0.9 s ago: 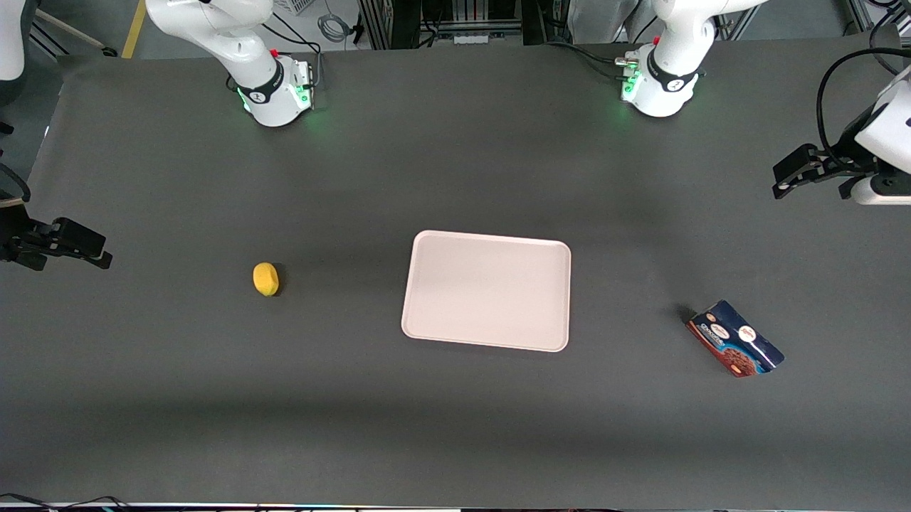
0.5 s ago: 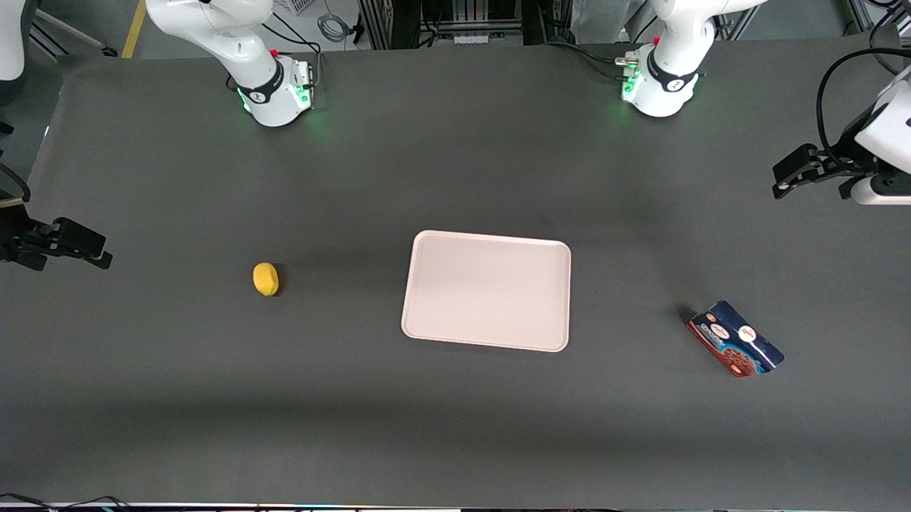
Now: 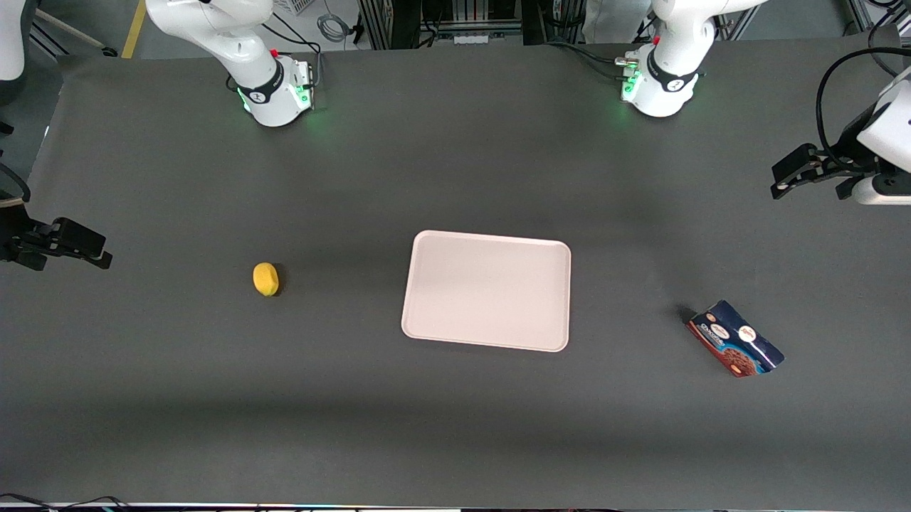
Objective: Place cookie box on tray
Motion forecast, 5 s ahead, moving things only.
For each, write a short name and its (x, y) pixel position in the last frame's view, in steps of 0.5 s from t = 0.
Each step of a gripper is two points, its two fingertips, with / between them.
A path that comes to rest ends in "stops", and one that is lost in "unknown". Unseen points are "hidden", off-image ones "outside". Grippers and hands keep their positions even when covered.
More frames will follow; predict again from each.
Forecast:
blue cookie box: (736, 338) (736, 338) (736, 338) (736, 338) (736, 338) (736, 338) (735, 339) (733, 342) (735, 345) (703, 318) (629, 297)
right gripper: (773, 174)/(774, 193) (779, 185)/(777, 205) (786, 253)/(783, 261) (777, 314)/(774, 317) (752, 348)/(753, 351) (738, 344)/(743, 349) (730, 341)/(737, 348) (728, 342)/(735, 349) (732, 343)/(739, 351) (700, 313)/(709, 319) (621, 296)/(638, 300)

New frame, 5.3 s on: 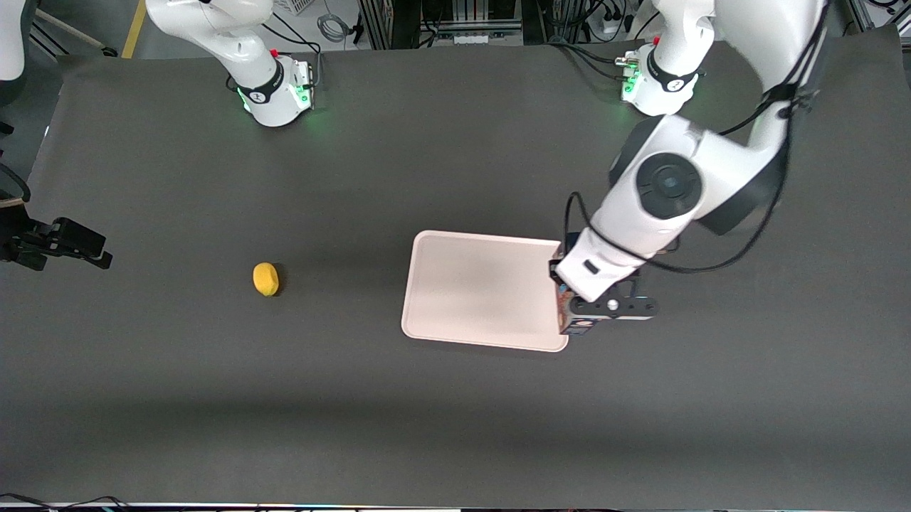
blue cookie box: (578, 287) (548, 293) (539, 296) stops
right gripper: (565, 289)/(588, 292) (536, 292)/(561, 295) (527, 294)/(551, 296) (527, 294)/(553, 297) (519, 293)/(559, 298) (514, 295)/(572, 301) (599, 297)/(657, 303) (714, 266)/(734, 253) (734, 229)/(738, 209) (726, 192)/(723, 170) (735, 189)/(732, 168)

